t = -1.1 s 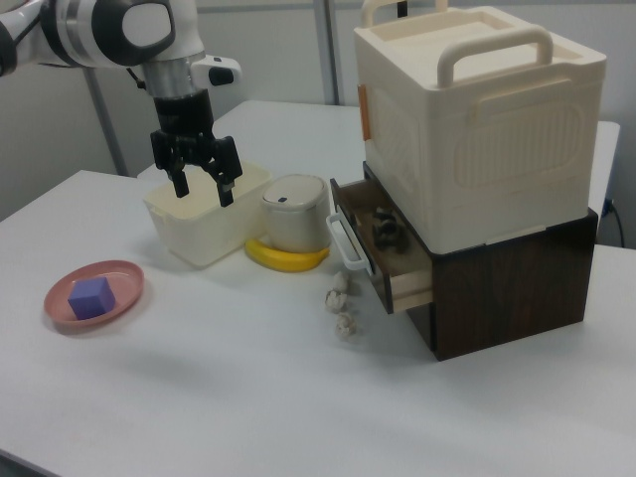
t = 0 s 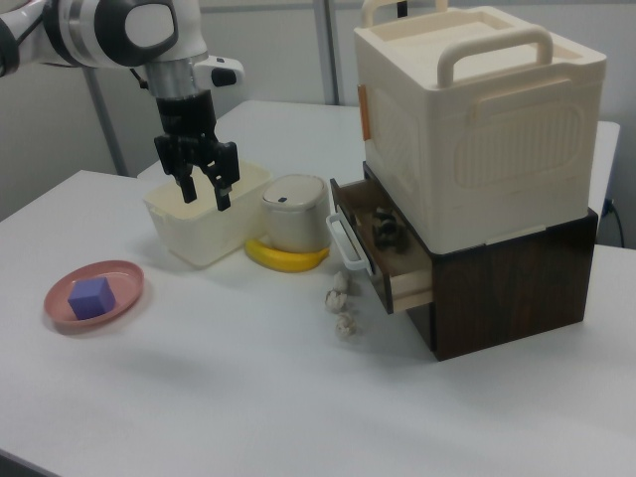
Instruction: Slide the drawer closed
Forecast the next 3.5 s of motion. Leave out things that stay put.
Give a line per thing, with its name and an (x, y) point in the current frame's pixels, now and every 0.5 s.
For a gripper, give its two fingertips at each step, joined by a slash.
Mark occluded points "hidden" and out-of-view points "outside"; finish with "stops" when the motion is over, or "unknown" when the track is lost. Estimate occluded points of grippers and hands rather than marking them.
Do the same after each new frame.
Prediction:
wooden drawer with white handle: (383, 243) (383, 243) (383, 243) (390, 242) (400, 240) (409, 238) stops
black robot gripper: (190, 200)/(224, 208) (220, 211)/(236, 232) (276, 231)/(287, 255) (296, 231)/(307, 255) (307, 227)/(317, 250) (314, 223)/(324, 244) (236, 215)/(266, 231) (192, 211)/(233, 224)

